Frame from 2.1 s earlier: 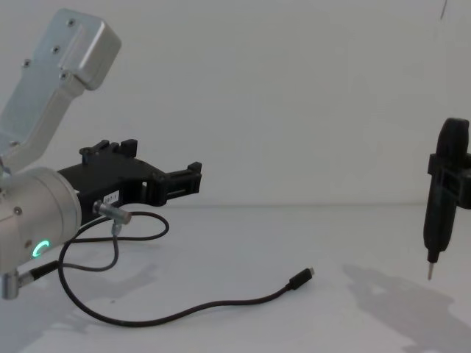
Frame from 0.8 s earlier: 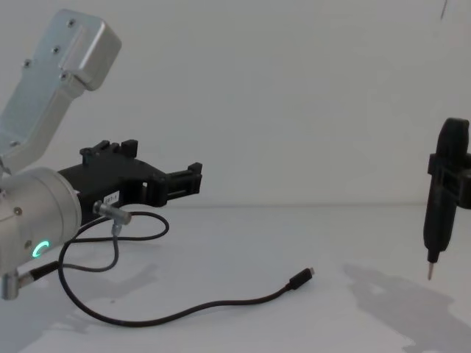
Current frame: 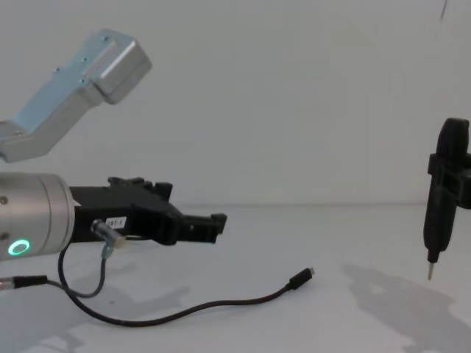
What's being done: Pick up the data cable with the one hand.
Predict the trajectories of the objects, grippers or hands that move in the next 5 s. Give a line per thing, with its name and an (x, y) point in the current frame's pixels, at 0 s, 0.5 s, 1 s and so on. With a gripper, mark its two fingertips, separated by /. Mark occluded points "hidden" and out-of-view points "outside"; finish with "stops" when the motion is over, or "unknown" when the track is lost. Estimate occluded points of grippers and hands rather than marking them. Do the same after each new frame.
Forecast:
left gripper: (222, 227)/(168, 193) (227, 266)/(182, 229) (228, 275)/(186, 238) (231, 284)/(190, 247) (236, 292)/(197, 254) (238, 301)/(199, 263) (237, 304)/(202, 270) (236, 303)/(205, 274) (235, 302)/(208, 277) (233, 300)/(210, 279) (231, 298)/(211, 281)

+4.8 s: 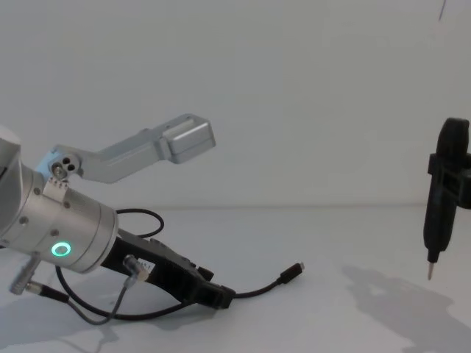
black data cable: (150, 280) (149, 279) (147, 277) (139, 277) (144, 273) (159, 268) (173, 263) (181, 260) (185, 258) stops
black tester pen: (444, 190) (444, 190) (444, 190) (444, 190) (448, 171) (454, 139) (460, 107) (454, 96) (438, 99) (416, 114) (401, 127)
left gripper: (232, 299)/(210, 280) (229, 297)/(212, 282) (227, 296)/(213, 284) (220, 292)/(214, 287) (227, 286)/(223, 282) (241, 277)/(239, 271) (256, 268)/(254, 261) (265, 263)/(262, 256) (269, 260)/(266, 253) stops
right gripper: (445, 179)/(432, 164) (445, 179)/(432, 164) (445, 179)/(432, 164) (445, 179)/(432, 164) (449, 154)/(439, 143) (455, 112)/(450, 108) (461, 70)/(461, 73) (452, 58)/(455, 63) (434, 65)/(438, 71) (409, 82)/(416, 86) (394, 96)/(400, 100)

